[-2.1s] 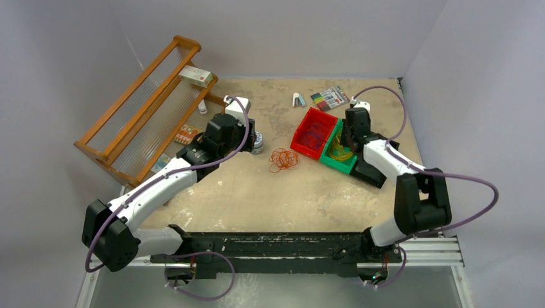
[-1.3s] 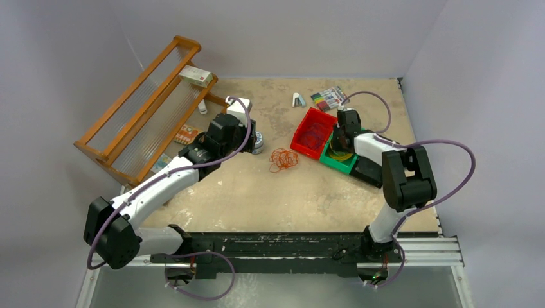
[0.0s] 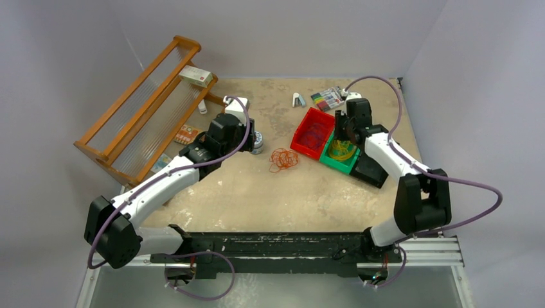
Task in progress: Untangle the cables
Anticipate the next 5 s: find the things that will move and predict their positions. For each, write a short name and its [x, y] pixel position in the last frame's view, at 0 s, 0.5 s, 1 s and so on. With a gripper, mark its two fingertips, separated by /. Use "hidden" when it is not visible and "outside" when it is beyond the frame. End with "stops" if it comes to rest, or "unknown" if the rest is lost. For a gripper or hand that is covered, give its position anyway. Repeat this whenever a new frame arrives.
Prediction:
orange cable: [284, 159] [284, 159] [284, 159] [284, 159] [284, 159] [284, 159] [284, 159] [283, 159] [280, 158] [275, 161] [270, 163]
orange cable: [284, 159] [284, 159] [284, 159] [284, 159] [284, 159] [284, 159] [284, 159] [283, 159] [281, 159] [275, 162] [270, 165]
orange cable: [284, 160] [284, 160] [284, 160] [284, 160] [284, 160] [284, 160] [284, 160] [283, 160] [281, 159] [275, 162] [270, 165]
robot's left gripper: [243, 134]/[255, 137] [244, 135]/[255, 137] [245, 137]/[258, 139] [258, 148]/[269, 148] [265, 155]/[273, 153] [271, 151]/[278, 150] [273, 154]/[280, 152] [278, 155]/[279, 154] [274, 151]/[274, 151] [267, 151]/[268, 151] [267, 151]/[267, 151]
robot's right gripper: [336, 133]/[341, 132] [342, 138]/[342, 138] [343, 138]/[346, 138] [344, 114]/[355, 114] [343, 118]/[353, 118] [343, 119]/[353, 119] [343, 119]/[353, 119] [343, 120]/[353, 120] [338, 118]/[352, 118] [325, 119]/[340, 115] [289, 144]/[301, 136]

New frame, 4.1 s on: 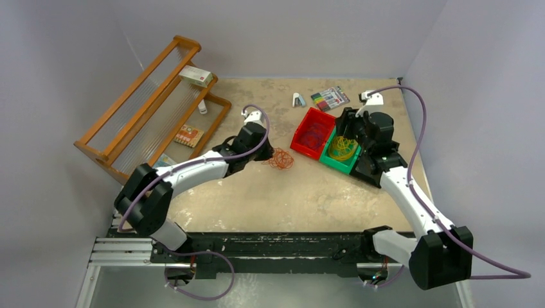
orange cable: [279, 158] [273, 161] [270, 164] [270, 164] [270, 163] [266, 149] [263, 141] [251, 120] [240, 85] [244, 109] [245, 120]
orange cable: [280, 159] [274, 163] [270, 165] [270, 166] [271, 166] [266, 156] [271, 165] [271, 166] [270, 172] stops
orange cable: [280, 159] [274, 163] [270, 165] [270, 166] [271, 167] [266, 157] [271, 168] [271, 168] [270, 173] stops
robot's left gripper: [272, 150]/[273, 150] [266, 152]/[267, 152] [267, 150]/[267, 150] [267, 148]/[268, 148] [269, 144]/[270, 145] [270, 120]/[270, 121] [252, 104]/[253, 104] [234, 79]/[235, 79] [223, 61]/[224, 62] [233, 70]/[234, 70] [239, 80]/[240, 81]
robot's right gripper: [336, 119]/[350, 118] [321, 121]/[336, 117] [284, 148]/[296, 139] [271, 151]/[281, 143] [263, 148]/[272, 141] [256, 151]/[262, 147] [262, 158]/[263, 157] [263, 165]/[266, 163] [267, 169]/[268, 168] [267, 156]/[273, 151] [286, 138]/[299, 131]

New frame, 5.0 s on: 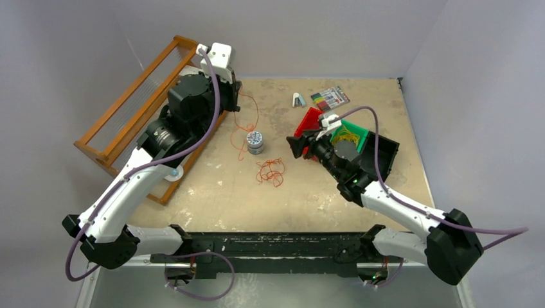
red bin: [313, 134] [313, 134] [313, 134] [313, 134] [310, 134] [294, 134] [278, 134] stops
green bin: [343, 146] [343, 146] [343, 146] [343, 146] [341, 145] [326, 141] [311, 137] stops
black bin: [375, 159] [375, 159] [375, 159] [374, 159] [372, 155] [358, 148] [344, 140] stops
yellow cable: [343, 145] [343, 145] [343, 145] [343, 145] [341, 143] [326, 140] [311, 136] stops
thin purple cable: hidden [313, 135] [313, 135] [313, 135] [310, 136] [295, 137] [279, 137] stops
orange cable: [244, 123] [253, 117] [253, 118] [252, 121] [250, 124] [252, 123] [253, 123] [260, 124] [264, 123] [264, 123] [269, 124]
robot's left gripper: [240, 81]/[241, 81] [246, 90]/[247, 90] [245, 93]/[246, 93] [242, 93]/[243, 93] [243, 95]/[244, 95] [243, 96]/[244, 96] [246, 96]/[246, 96] [253, 93]/[254, 93] [257, 90]/[258, 90] stops
robot's right gripper: [288, 136]/[302, 130] [342, 124]/[358, 132] [360, 129]/[376, 141] [359, 133]/[368, 139] [358, 133]/[362, 136] [332, 124]/[337, 126] [325, 111]/[338, 114] [303, 127]/[316, 116] [274, 135]/[285, 118] [260, 130]/[268, 119] [267, 123]/[267, 123]

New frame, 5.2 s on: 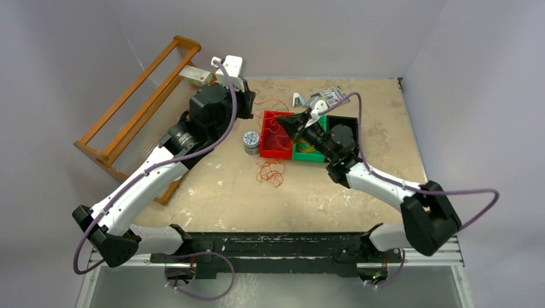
orange cable: [274, 122] [306, 126] [332, 131] [340, 135] stops
robot's left gripper: [253, 92]/[255, 92] [251, 99]/[263, 102] [251, 105]/[263, 108] [251, 107]/[263, 110] [252, 108]/[264, 110] [252, 109]/[264, 112] [253, 109]/[264, 112] [253, 110]/[264, 113] [253, 115]/[264, 118] [249, 122]/[263, 124] [255, 148]/[265, 150]
robot's right gripper: [276, 116]/[276, 116] [312, 109]/[312, 109] [342, 112]/[342, 112] [346, 121]/[346, 121] [344, 126]/[344, 126] [348, 125]/[348, 125] [348, 124]/[348, 124] [339, 130]/[339, 130] [339, 139]/[340, 140] [341, 125]/[351, 127] [332, 113]/[341, 112]

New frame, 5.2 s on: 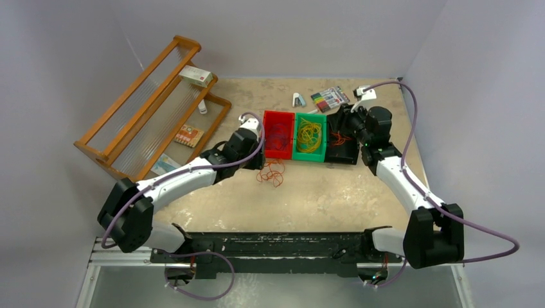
orange cable: [271, 172] [271, 172] [271, 172] [268, 169] [262, 166] [259, 164] [257, 162] [254, 151] [259, 137] [280, 122] [305, 122]
orange cable: [271, 174] [271, 174] [271, 174] [268, 170] [263, 167] stops
robot's left gripper: [256, 159]/[265, 160] [257, 168]/[265, 169] [259, 169]/[260, 169] [255, 157]/[255, 157] [251, 141]/[251, 142] [246, 131]/[247, 131] [243, 123]/[244, 123] [234, 114]/[235, 114] [228, 118]/[231, 118] [227, 123]/[239, 123] [238, 138]/[250, 139]
robot's right gripper: [329, 115]/[337, 113] [326, 117]/[334, 115] [325, 117]/[333, 115] [311, 118]/[320, 114] [280, 133]/[290, 125] [255, 154]/[261, 142] [249, 154]/[255, 142] [253, 149]/[254, 149] [259, 134]/[259, 134] [283, 116]/[283, 116] [330, 104]/[330, 104]

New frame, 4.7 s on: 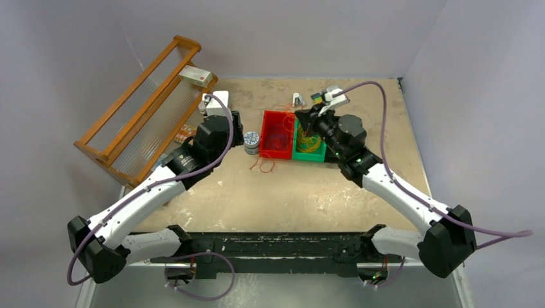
orange cable: [290, 117] [313, 124] [336, 130] [339, 136] [338, 137] [339, 138] [339, 138] [339, 138] [339, 138] hidden hidden
orange cable: [263, 164] [263, 164] [263, 164] [263, 164] [263, 164] [263, 164] [263, 164] [262, 158] [263, 146] [262, 140] [261, 135]
robot's left gripper: [230, 125]/[242, 126] [241, 142]/[252, 143] [247, 150]/[257, 151] [247, 150]/[257, 151] [245, 151]/[255, 152] [244, 151]/[255, 152] [247, 159]/[258, 161] [253, 164]/[255, 164] [251, 146]/[251, 146] [243, 129]/[243, 129] [244, 132]/[244, 132]
robot's right gripper: [296, 111]/[296, 111] [342, 108]/[342, 108] [348, 120]/[348, 120] [343, 133]/[343, 133] [334, 143]/[334, 143] [341, 118]/[353, 120] [339, 111]/[352, 111] [338, 113]/[351, 112] [327, 114]/[339, 111] [283, 129]/[293, 116] [264, 138]/[272, 120]

